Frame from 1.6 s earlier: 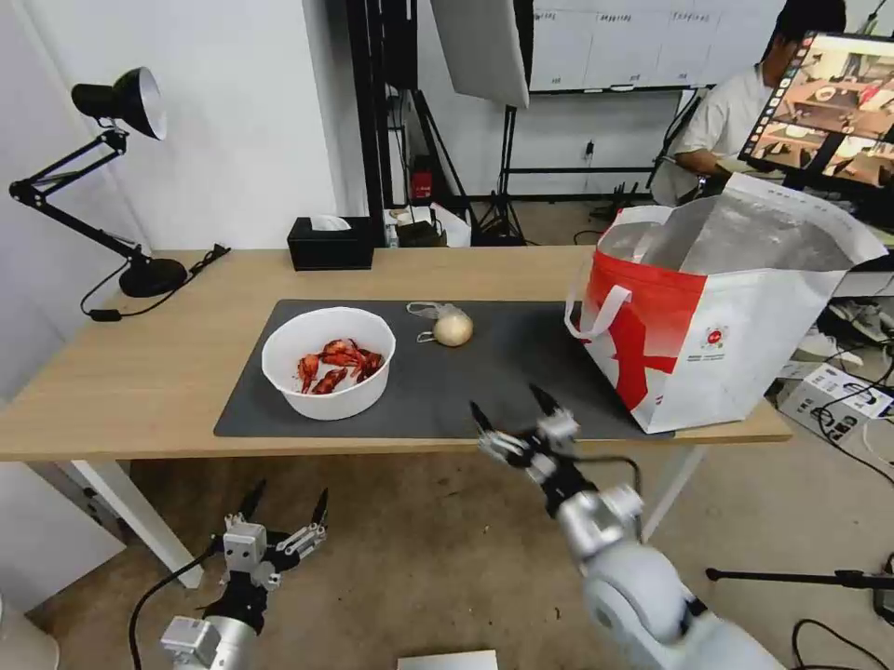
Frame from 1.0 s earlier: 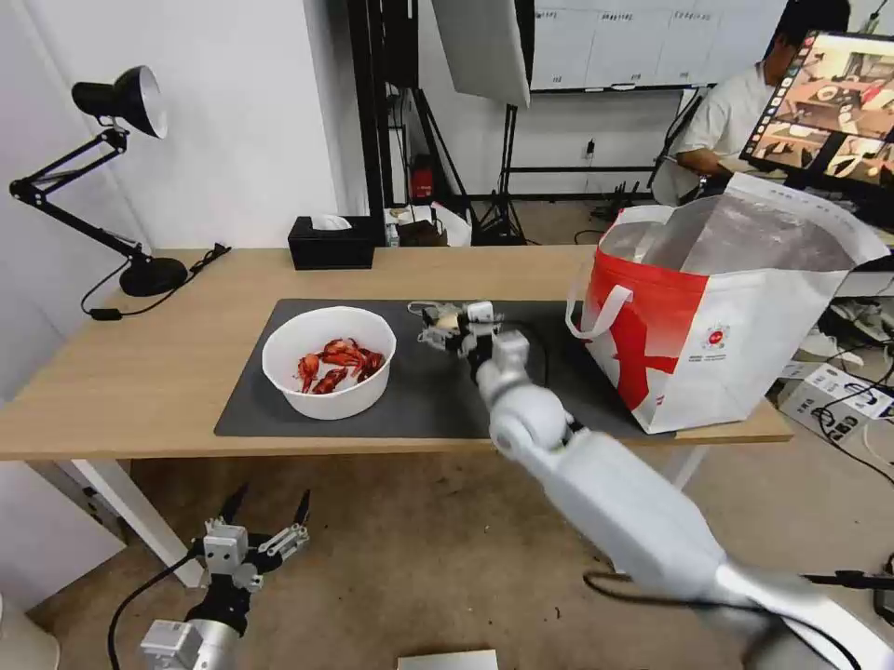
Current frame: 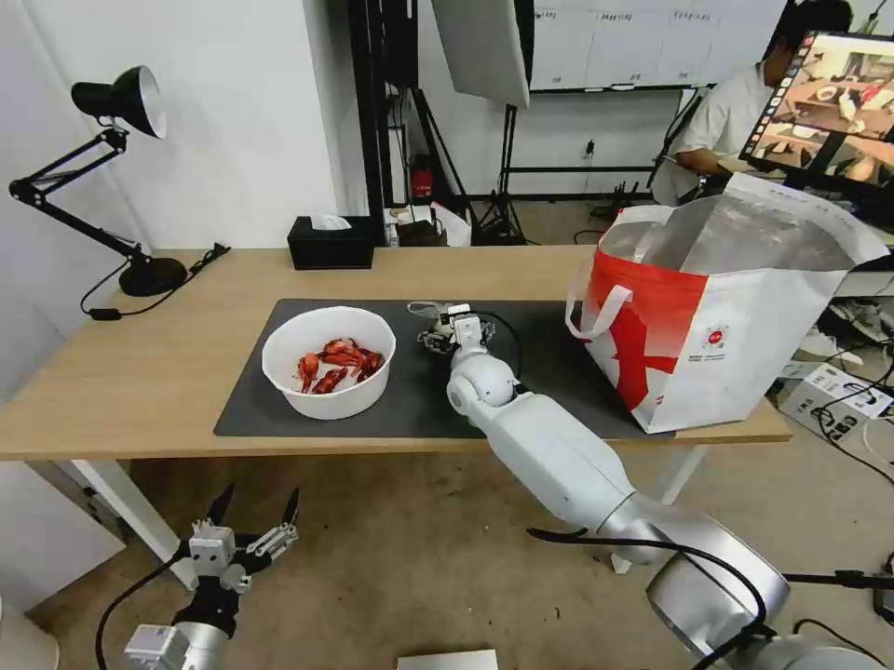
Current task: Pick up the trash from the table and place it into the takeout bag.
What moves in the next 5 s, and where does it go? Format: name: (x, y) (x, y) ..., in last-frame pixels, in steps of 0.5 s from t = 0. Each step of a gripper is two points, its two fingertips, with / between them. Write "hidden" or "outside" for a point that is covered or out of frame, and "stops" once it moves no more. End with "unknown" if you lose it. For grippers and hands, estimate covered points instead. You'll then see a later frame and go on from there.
round beige food in clear plastic bag: (448, 325) (480, 288) (511, 250) (542, 212) (694, 169) (697, 186) hidden hidden hidden hidden hidden
robot's left gripper: (231, 489)/(298, 492) (232, 488)/(299, 491) (236, 488)/(303, 492) (249, 485)/(316, 490) (271, 482)/(337, 490) (273, 477)/(340, 486) (274, 477)/(341, 486) (272, 473)/(340, 482) (274, 469)/(341, 479) (273, 469)/(341, 479) (272, 477)/(338, 486)
robot's right gripper: (480, 320)/(434, 328) (470, 327)/(443, 331) (465, 300)/(459, 301) (540, 219)/(534, 220) (692, 182)/(685, 183) (719, 205)/(678, 207) (736, 215)/(657, 220) (734, 224)/(654, 228) (716, 201)/(639, 202) (637, 269)/(573, 284) (623, 395)/(564, 412)

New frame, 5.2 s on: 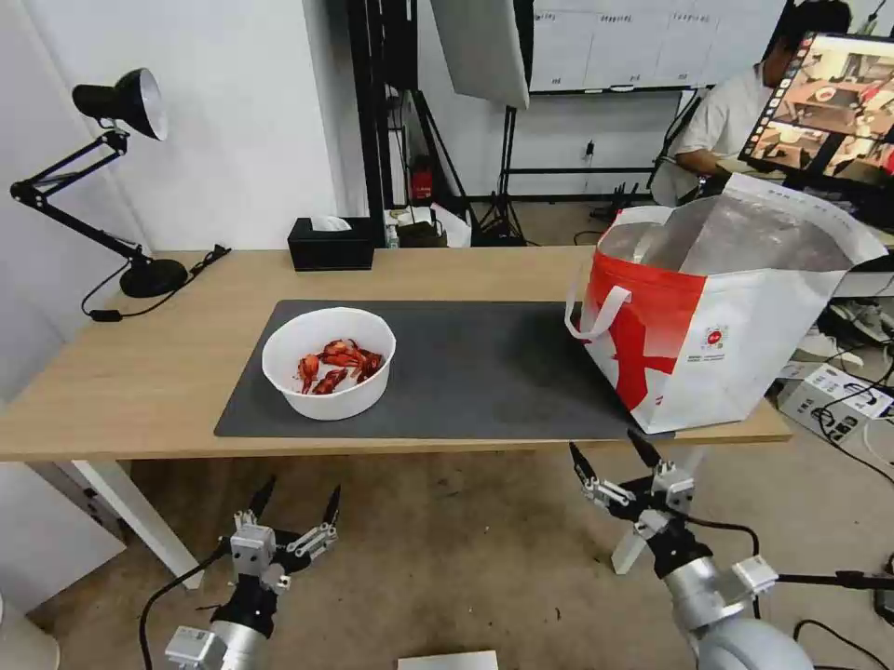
white bowl with crayfish shells: (328, 363) (328, 363) (328, 363) (328, 363) (328, 363) (328, 363) (328, 363) (328, 363) (328, 363) (332, 353) (357, 312)
robot's left gripper: (273, 480)/(339, 489) (277, 479)/(341, 489) (274, 480)/(337, 489) (244, 423)/(308, 431) (215, 350)/(277, 357) (235, 347)/(285, 338) (226, 373)/(274, 357) (246, 369)/(291, 352) (259, 368)/(299, 355) (273, 369)/(287, 365) (285, 362)/(286, 362)

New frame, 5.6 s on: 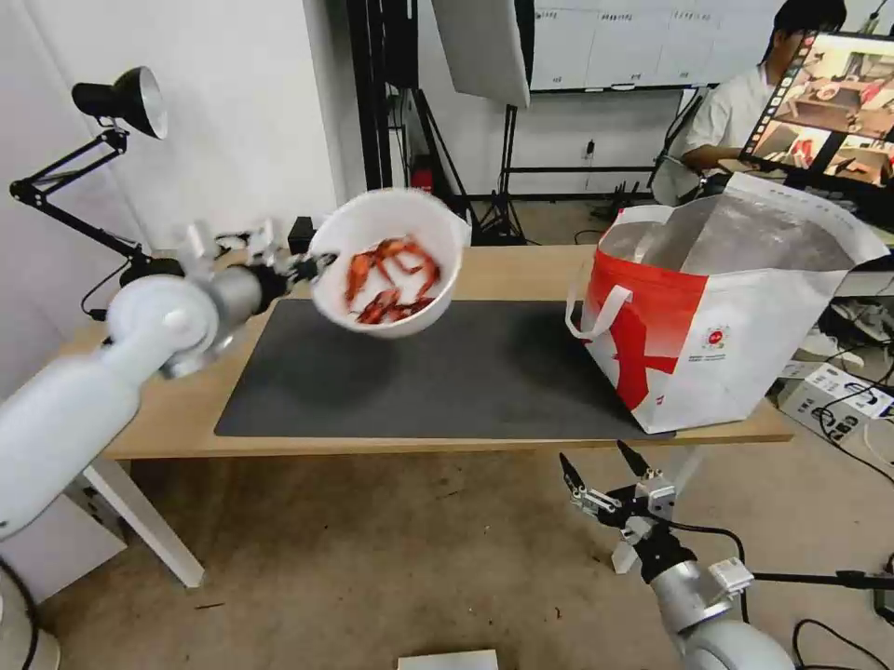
white bowl with crayfish shells: (387, 262) (487, 234) (587, 205) (687, 176) (686, 200) (680, 239) (662, 286) stops
robot's left gripper: (342, 249)/(343, 249) (468, 165)/(468, 165) (575, 144)/(576, 144) (611, 162)/(612, 162) (621, 173)/(621, 173) (634, 186)/(645, 191) (630, 198)/(670, 220) (558, 183)/(614, 209) (521, 198)/(577, 221) (408, 252)/(459, 268) (281, 305)/(337, 316)

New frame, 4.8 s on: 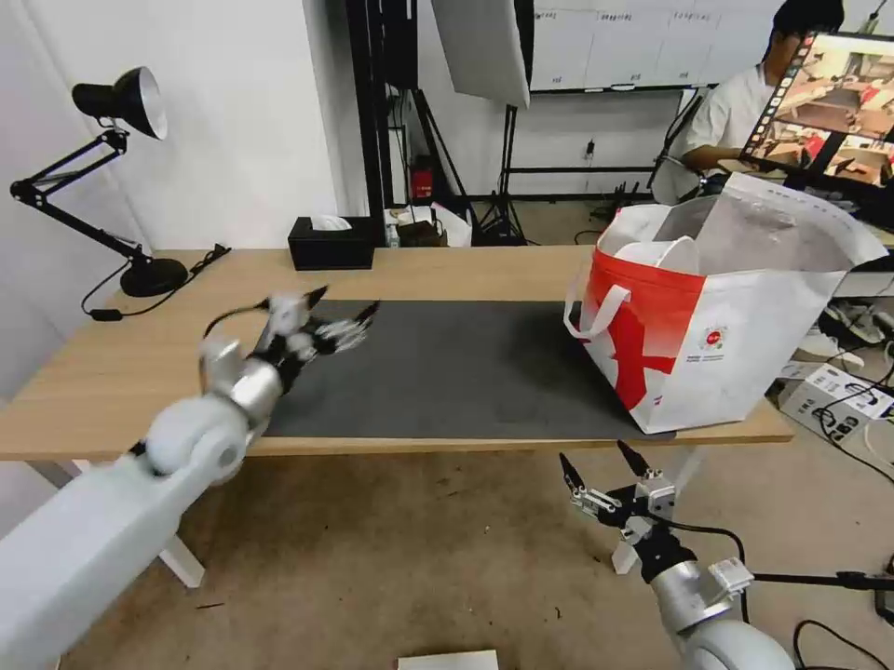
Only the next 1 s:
robot's left gripper: (329, 287)/(381, 303) (199, 357)/(262, 353) (195, 455)/(261, 448)

